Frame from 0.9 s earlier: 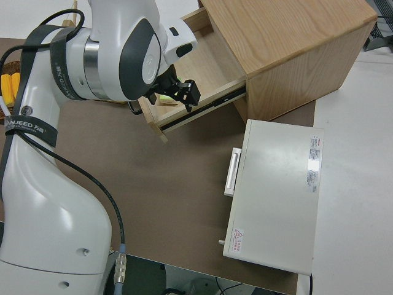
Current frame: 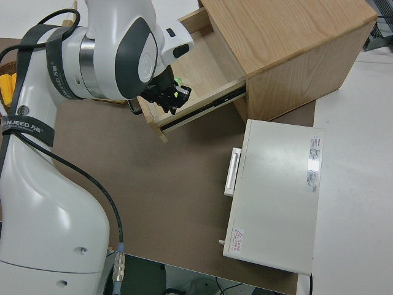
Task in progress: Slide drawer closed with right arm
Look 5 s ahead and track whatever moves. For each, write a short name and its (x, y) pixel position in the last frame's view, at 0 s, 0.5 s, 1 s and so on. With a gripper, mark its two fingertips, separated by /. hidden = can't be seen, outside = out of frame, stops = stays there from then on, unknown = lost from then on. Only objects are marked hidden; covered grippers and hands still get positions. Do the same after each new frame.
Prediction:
wooden drawer with black handle: (182, 75) (182, 75) (182, 75) (182, 75) (182, 75) (182, 75) (182, 75) (182, 75) (182, 75) (191, 71) (201, 66)
green tissue pack: (171, 90) (171, 90) (171, 90) (171, 90) (171, 90) (171, 90) (171, 90) (171, 90) (171, 90) (185, 83) (202, 75)
black robot gripper: (174, 113)/(166, 111) (150, 122)/(146, 120) (123, 127)/(120, 127) (96, 132)/(93, 132) (94, 131)/(90, 132) (99, 129)/(93, 131) (107, 124)/(101, 127) (117, 119)/(111, 121) (126, 113)/(121, 115) (143, 104)/(138, 106) (160, 95)/(156, 97)

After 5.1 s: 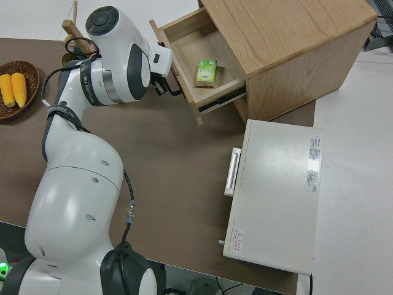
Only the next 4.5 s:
wooden drawer with black handle: (204, 65) (214, 62) (223, 60) (226, 59) stops
black robot gripper: (165, 92)/(160, 95) (188, 85)/(183, 88) (211, 78)/(206, 81) (215, 77)/(210, 80) (217, 77)/(212, 80) (218, 77)/(212, 80) (201, 84)/(185, 83) (184, 91)/(159, 86) (170, 97)/(137, 89) (167, 97)/(130, 93)

